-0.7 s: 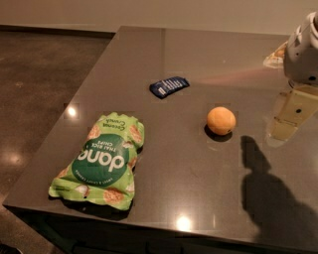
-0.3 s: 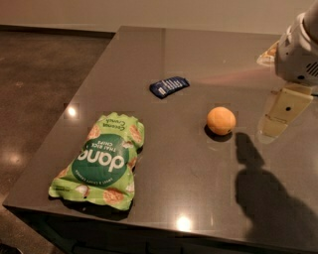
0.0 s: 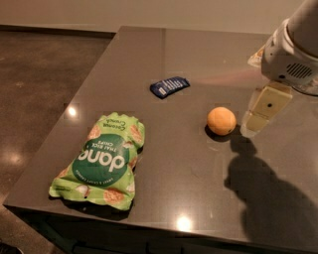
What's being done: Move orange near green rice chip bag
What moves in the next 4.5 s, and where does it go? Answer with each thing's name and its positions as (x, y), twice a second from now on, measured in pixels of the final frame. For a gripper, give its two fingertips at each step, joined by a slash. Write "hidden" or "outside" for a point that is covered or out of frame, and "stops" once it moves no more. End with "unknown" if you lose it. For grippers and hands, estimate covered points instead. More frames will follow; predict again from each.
orange: (221, 121) (221, 121) (221, 121) (221, 121) (217, 120) (210, 120) (204, 120) (185, 131) (175, 136) (169, 139)
robot gripper: (246, 133)/(250, 62) (228, 136)/(235, 75) (217, 141)/(223, 86) (216, 143)/(220, 93) (211, 142)/(215, 98) (206, 140)/(207, 103) (200, 137)/(199, 108) (182, 149)/(180, 118) (172, 154)/(169, 123) (167, 157)/(164, 126)

